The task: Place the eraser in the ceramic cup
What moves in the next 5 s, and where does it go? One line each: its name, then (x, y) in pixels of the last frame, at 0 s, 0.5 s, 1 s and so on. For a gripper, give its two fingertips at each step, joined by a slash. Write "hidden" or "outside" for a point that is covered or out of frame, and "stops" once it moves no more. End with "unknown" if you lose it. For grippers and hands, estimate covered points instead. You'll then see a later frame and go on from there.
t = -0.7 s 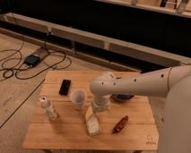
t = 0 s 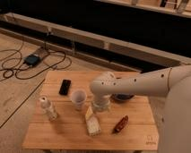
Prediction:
white rectangular eraser: (93, 125) (93, 125) (93, 125) (93, 125) (93, 125) (93, 125) (93, 126) (92, 126) (94, 123) (94, 114) (91, 103)
robot's right gripper: (87, 121)/(106, 114) (87, 121)/(106, 114) (87, 121)/(106, 114) (87, 121)/(106, 114) (84, 124)/(104, 116) (81, 129)/(101, 122) (80, 129)/(98, 121) (86, 127)/(94, 124) (91, 123)/(92, 123) (91, 115)/(93, 115) (90, 102)/(91, 102)

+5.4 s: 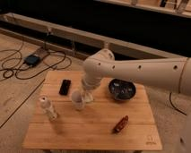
white rectangular eraser: (87, 94) (79, 92) (78, 93) (78, 94) (78, 94) (79, 96) stops
robot's right gripper: (84, 94)/(86, 94) (77, 91)/(78, 90) (74, 90)/(75, 89) (67, 95)/(79, 88) (64, 96)/(82, 87) stops

